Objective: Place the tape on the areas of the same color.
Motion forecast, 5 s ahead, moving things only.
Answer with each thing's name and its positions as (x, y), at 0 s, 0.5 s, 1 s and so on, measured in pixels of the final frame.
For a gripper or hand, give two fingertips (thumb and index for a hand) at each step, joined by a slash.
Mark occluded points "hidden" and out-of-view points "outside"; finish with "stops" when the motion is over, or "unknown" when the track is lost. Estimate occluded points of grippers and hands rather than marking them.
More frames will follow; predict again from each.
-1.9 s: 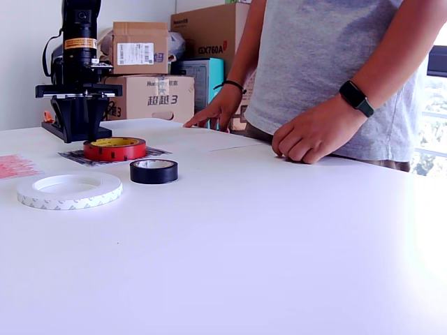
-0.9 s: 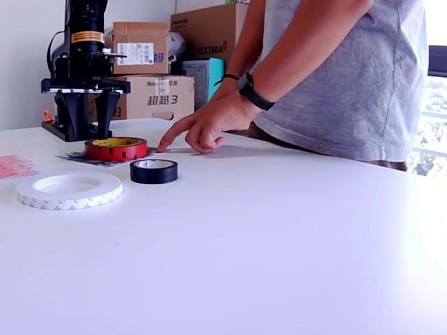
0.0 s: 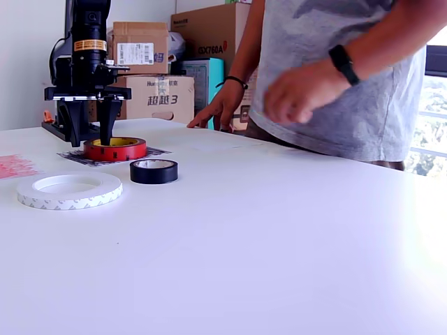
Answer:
red tape roll: (115, 149) (114, 149) (114, 143) (105, 110) (52, 70) (2, 68) hidden hidden (3, 149) (4, 159) (4, 164)
black robot gripper: (75, 147)/(105, 145) (78, 150)/(101, 148) (81, 146)/(95, 144) (73, 113)/(84, 110) (26, 71)/(36, 66) (0, 67)/(0, 64) outside outside (0, 151)/(0, 149) (0, 159)/(0, 157) (0, 159)/(0, 157)
hand with bracelet on the left: (224, 131)/(188, 126) (222, 131)/(188, 126) (226, 131)/(191, 126) (247, 136)/(218, 130) (269, 136)/(260, 138) (223, 110)/(214, 128) (200, 143)/(168, 151) (239, 140)/(223, 149) (277, 137)/(277, 147) (260, 148)/(254, 155) (188, 165)/(166, 164)
hand with smartwatch on the right: (272, 112)/(272, 119) (347, 150)/(354, 153) (359, 156)/(366, 156) (360, 149)/(370, 153) (399, 153)/(410, 158) (418, 176)/(434, 182) outside outside (339, 188)/(364, 183) stops

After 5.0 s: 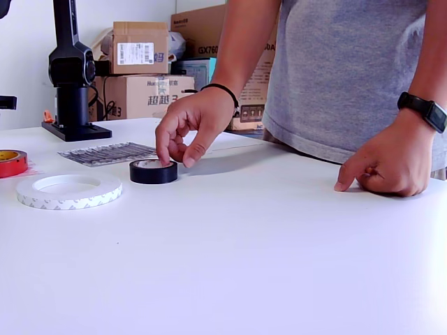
black tape roll: (154, 171) (51, 141) (4, 134) (3, 142) (6, 144) stops
black robot gripper: (0, 159)/(0, 157) (0, 101)/(0, 102) (13, 31)/(30, 34) (73, 1)/(100, 5) (136, 3)/(161, 8) (125, 10)/(153, 15) (76, 26)/(107, 29) (30, 51)/(62, 52) (4, 103)/(34, 102) (3, 123)/(31, 122) (4, 131)/(30, 130)
hand with bracelet on the left: (188, 165)/(166, 164) (75, 138)/(62, 133) (17, 134)/(9, 126) (22, 139)/(7, 129) (190, 145)/(178, 143) (294, 152)/(287, 153) stops

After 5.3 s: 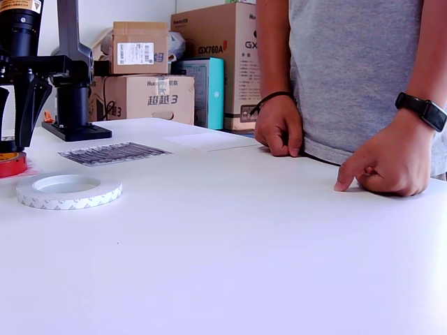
white tape roll: (69, 190) (69, 190) (69, 190) (65, 186) (59, 149) (90, 78) (115, 173) stops
black robot gripper: (0, 147)/(22, 147) (3, 172)/(35, 172) (5, 181)/(37, 181) (7, 183)/(36, 184) (11, 148)/(31, 148) (69, 57)/(81, 55) (172, 43)/(180, 43) (142, 47)/(149, 47) (57, 83)/(61, 84) (27, 119)/(54, 119) (44, 143)/(81, 143)

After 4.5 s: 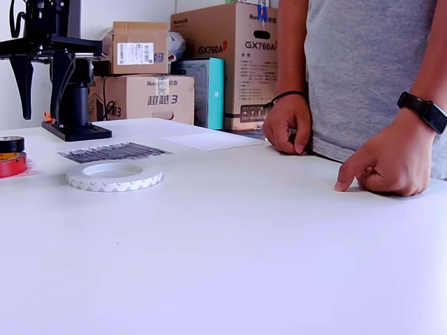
white tape roll: (115, 176) (115, 176) (115, 176) (114, 176) (113, 176) (112, 176) (112, 174) (107, 168) (121, 112) (178, 15) (229, 64)
black robot gripper: (27, 119)/(54, 119) (44, 143)/(81, 143) (54, 157)/(92, 157) (54, 165)/(91, 164) (51, 171)/(88, 169) (49, 177)/(86, 175) (61, 177)/(85, 173) (58, 171)/(79, 168) (72, 116)/(91, 113) (131, 22)/(145, 19) (202, 68)/(214, 66)
hand with bracelet on the left: (298, 151)/(293, 152) (298, 151)/(293, 152) (298, 151)/(293, 152) (298, 151)/(293, 152) (298, 151)/(293, 152) (298, 151)/(293, 152) (298, 151)/(293, 152) (299, 151)/(293, 152) (301, 149)/(298, 151) (306, 144)/(307, 149) (310, 139)/(308, 144)
hand with smartwatch on the right: (338, 188)/(362, 182) (338, 188)/(362, 182) (338, 188)/(362, 182) (338, 188)/(362, 182) (338, 188)/(362, 182) (338, 188)/(362, 182) (338, 188)/(362, 182) (338, 188)/(362, 182) (338, 188)/(362, 182) (338, 188)/(362, 182) (344, 176)/(361, 174)

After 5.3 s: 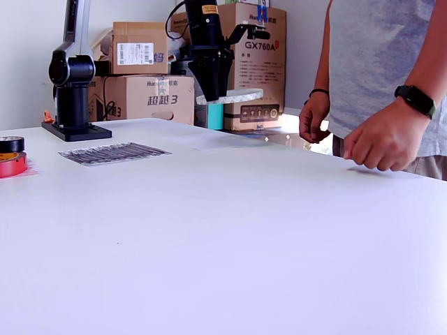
white tape roll: (230, 96) (209, 120) (214, 126) (214, 132) (211, 140) stops
black robot gripper: (211, 100)/(222, 97) (190, 126)/(201, 121) (195, 132)/(206, 128) (196, 134)/(207, 130) (193, 133)/(207, 131) (180, 91)/(197, 89) (114, 52)/(137, 54) (37, 46)/(63, 49) (1, 73)/(18, 76) (0, 97)/(15, 99) (0, 112)/(24, 114)
hand with bracelet on the left: (315, 137)/(312, 142) (307, 131)/(309, 135) (303, 134)/(305, 140) (299, 134)/(299, 140) (294, 132)/(294, 137) (291, 138)/(288, 144) (291, 141)/(281, 143) (291, 142)/(279, 143) stops
hand with smartwatch on the right: (346, 157)/(357, 162) (383, 163)/(390, 173) (388, 157)/(398, 166) (318, 137)/(329, 153) (211, 112)/(221, 135) (362, 163)/(372, 165) (360, 165)/(371, 164) stops

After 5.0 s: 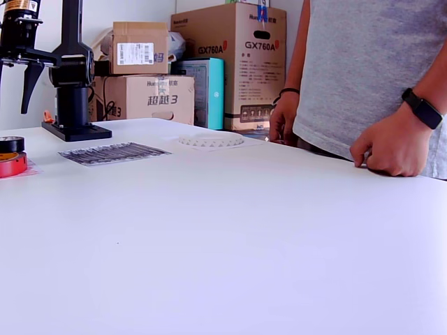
black robot gripper: (0, 112)/(24, 114) (4, 124)/(30, 124) (3, 128)/(30, 129) (13, 133)/(39, 133) (13, 134)/(38, 134) (11, 140)/(36, 140) (13, 140)/(35, 140) (15, 142)/(34, 142) (22, 141)/(25, 141) (17, 124)/(24, 124) (1, 104)/(16, 105)

